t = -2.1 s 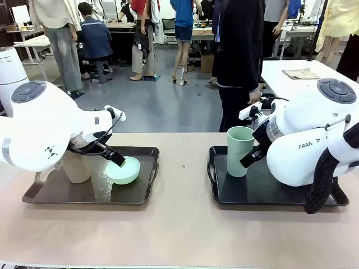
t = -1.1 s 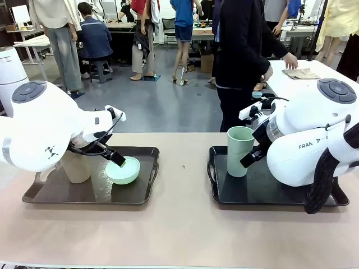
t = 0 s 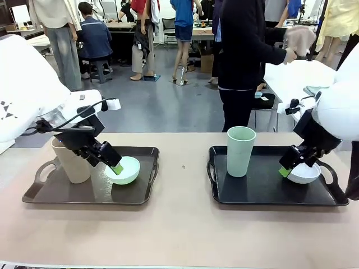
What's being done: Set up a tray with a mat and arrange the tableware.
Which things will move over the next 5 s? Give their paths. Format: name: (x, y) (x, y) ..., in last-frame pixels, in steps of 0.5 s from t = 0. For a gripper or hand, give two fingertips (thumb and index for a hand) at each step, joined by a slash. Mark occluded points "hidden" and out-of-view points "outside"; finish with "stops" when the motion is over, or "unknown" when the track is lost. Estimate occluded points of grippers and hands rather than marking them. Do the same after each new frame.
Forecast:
beige cloth mat: (300, 40) (288, 41) (276, 41) (250, 43) (218, 49) (197, 58) (168, 66) (138, 74) (130, 87) (115, 97) (97, 103)
hand on the left: (293, 52)/(296, 57) (279, 45)/(281, 50) (264, 39)/(266, 44) (240, 38)/(238, 44) (211, 43)/(208, 49) (196, 52)/(191, 54) (167, 60)/(163, 61) (138, 67)/(134, 68) (126, 80)/(121, 80) (110, 90)/(104, 90) (92, 97)/(86, 98)
hand on the right: (300, 30)/(308, 34) (289, 31)/(296, 34) (278, 32)/(284, 34) (261, 32)/(261, 41) (228, 40)/(231, 46) (204, 47)/(208, 52) (175, 57)/(179, 62) (145, 66)/(149, 71) (138, 77)/(143, 82) (123, 86)/(130, 90) (104, 88)/(111, 92)
robot's left gripper: (120, 173)/(99, 165) (123, 173)/(104, 164) (33, 136)/(45, 142) (5, 154)/(32, 164) outside/(22, 157) stops
robot's right gripper: (305, 166)/(282, 175) (295, 161)/(272, 172) outside outside outside outside stops

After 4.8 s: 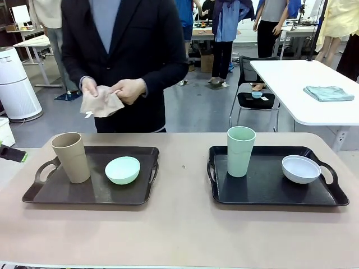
beige cloth mat: (102, 102) (90, 103) (85, 104) (88, 102) (91, 99) (93, 97) (95, 96) (94, 99) (97, 102) (98, 100) (104, 95)
hand on the left: (96, 95)/(90, 96) (85, 99)/(80, 102) (78, 99)/(72, 102) (80, 91)/(73, 95) (85, 80)/(80, 86) (90, 69)/(87, 77) (94, 63)/(91, 72) (93, 65)/(91, 74) (91, 68)/(90, 77) (77, 68)/(73, 75) (44, 66)/(34, 68)
hand on the right: (110, 90)/(117, 94) (95, 85)/(102, 90) (90, 83)/(98, 88) (96, 81)/(104, 86) (95, 74)/(101, 81) (95, 67)/(98, 76) (93, 63)/(96, 73) (89, 65)/(94, 76) (90, 68)/(93, 76) (112, 71)/(114, 78) (163, 80)/(167, 85)
robot's left gripper: outside/(24, 158) outside/(24, 158) outside/(24, 158) outside/(24, 158) (1, 130)/(20, 129) outside outside/(2, 104) (13, 125)/(26, 102) (27, 142)/(40, 118) (27, 141)/(41, 118) (28, 142)/(42, 123)
robot's right gripper: outside outside outside outside outside (333, 53)/(341, 28) outside (264, 63)/(238, 67) (249, 68)/(214, 78) (231, 89)/(196, 94) (159, 133)/(125, 129)

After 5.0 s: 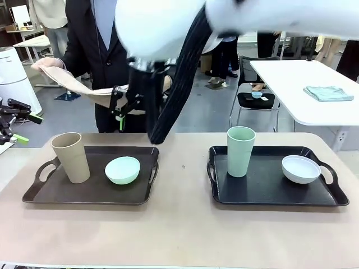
beige cloth mat: (104, 95) (95, 92) (87, 84) (86, 82) (92, 83) (91, 92) (93, 96) (90, 83) (85, 77) (92, 90) (101, 89)
hand on the left: (44, 66)/(34, 68) (39, 54)/(31, 57) (53, 29)/(54, 35) (77, 30)/(74, 35) (76, 36)/(72, 39) (76, 40)/(75, 45) (68, 45)/(68, 51) (46, 41)/(39, 44) (32, 30)/(29, 35) (56, 22)/(61, 29) (92, 41)/(94, 47)
hand on the right: (163, 80)/(167, 85) (154, 101)/(155, 107) outside (94, 41)/(92, 48) (80, 36)/(80, 42) (79, 41)/(80, 46) (90, 45)/(89, 49) (111, 36)/(111, 43) (121, 35)/(120, 43) (125, 62)/(126, 69) (110, 52)/(107, 61)
robot's left gripper: (28, 142)/(42, 123) (30, 142)/(43, 122) (30, 142)/(43, 122) (31, 143)/(44, 123) (46, 156)/(59, 139) (50, 162)/(62, 146) (60, 163)/(72, 148) (67, 166)/(80, 151) (78, 165)/(82, 160) (76, 167)/(82, 159) (71, 169)/(83, 156)
robot's right gripper: (159, 133)/(125, 129) (158, 147)/(129, 147) (152, 154)/(125, 154) (153, 153)/(126, 154) (146, 158)/(119, 159) (147, 169)/(121, 170) (149, 171)/(124, 172) (148, 169)/(123, 170) (140, 173)/(130, 173) (135, 173)/(135, 174) (135, 171)/(133, 171)

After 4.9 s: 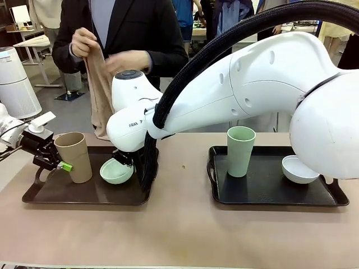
tall beige cup: (75, 157) (61, 141) (46, 119) (38, 105) stops
mint green bowl: (117, 170) (114, 159) (109, 134) (106, 114) stops
beige cloth mat: (102, 91) (99, 82) (88, 72) (88, 106) (94, 146) (95, 161) (95, 169) (94, 177) (94, 182) stops
hand on the left: (95, 39)/(96, 45) (80, 48)/(83, 54) (57, 40)/(57, 46) (33, 85)/(28, 91) (28, 148)/(24, 153) (30, 167)/(28, 172) (33, 155)/(28, 160) (36, 143)/(29, 147) (59, 134)/(51, 137) (97, 130)/(93, 133) (93, 129)/(88, 133)
hand on the right: (109, 57)/(106, 66) (113, 32)/(111, 41) (115, 17)/(114, 26) (144, 119)/(147, 127) (145, 148)/(148, 155) (150, 171)/(152, 177) (158, 156)/(160, 161) (166, 140)/(169, 145) (172, 131)/(175, 136) (174, 130)/(178, 136) (173, 130)/(178, 135)
robot's left gripper: (76, 166)/(81, 160) (66, 162)/(77, 148) (44, 136)/(59, 119) (34, 118)/(49, 100) (37, 123)/(52, 105) stops
robot's right gripper: (135, 171)/(133, 171) (135, 169)/(133, 169) (130, 135)/(128, 135) (131, 115)/(130, 115) stops

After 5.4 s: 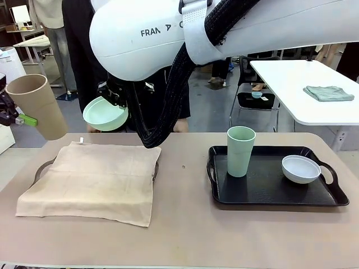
tall beige cup: (39, 106) (49, 130) (58, 147) (65, 154) (70, 159) (72, 161) stops
mint green bowl: (105, 113) (113, 134) (119, 150) (122, 161) (125, 168) (127, 170) stops
hand on the left: (98, 131)/(94, 134) (104, 132)/(100, 136) (108, 133)/(103, 137) outside outside (223, 131)/(219, 137) (237, 126)/(232, 132) (251, 121)/(246, 127) outside outside outside
robot's left gripper: (37, 124)/(53, 107) (51, 157)/(67, 141) (53, 161)/(68, 145) (62, 168)/(76, 152) (67, 174)/(81, 157) (66, 174)/(82, 156) (56, 174)/(71, 159) (27, 156)/(45, 139) (20, 154)/(38, 136) (23, 154)/(41, 137) (40, 114)/(45, 104)
robot's right gripper: (130, 115)/(128, 115) (139, 146)/(137, 146) (138, 151)/(137, 151) (138, 165)/(137, 165) (144, 171)/(141, 171) (146, 171)/(134, 171) (149, 161)/(127, 161) (155, 152)/(129, 153) (158, 150)/(132, 152) (157, 151)/(131, 153) (189, 121)/(157, 121)

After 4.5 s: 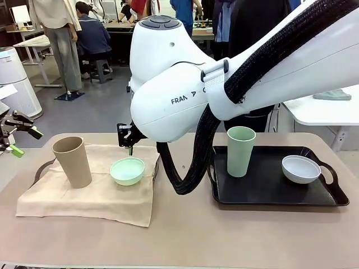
teal cloth mat: (328, 92) hidden hidden hidden (291, 66) (276, 64) (256, 66) (252, 74) (262, 83) (267, 92) (273, 97)
hand on the left: outside outside outside outside outside (278, 53)/(279, 57) (253, 54)/(254, 58) (248, 60)/(250, 64) (259, 68)/(260, 73) (264, 76)/(266, 80) (272, 81)/(274, 85)
hand on the right: outside outside outside outside (298, 48)/(302, 54) (285, 47)/(283, 53) (262, 47)/(258, 53) (257, 54)/(253, 60) (269, 62)/(264, 69) (277, 71)/(272, 80) (286, 77)/(282, 86)
robot's left gripper: (23, 154)/(41, 137) (40, 114)/(45, 104) (47, 102)/(43, 96) (52, 108)/(44, 105) (65, 99)/(55, 106) (45, 62)/(47, 87) (49, 67)/(51, 92) (44, 70)/(50, 97) stops
robot's right gripper: (157, 151)/(131, 153) (189, 121)/(157, 121) (233, 129)/(196, 126) (240, 100)/(209, 90) (318, 71)/(310, 37) (316, 104)/(314, 70) (338, 98)/(341, 61) outside stops

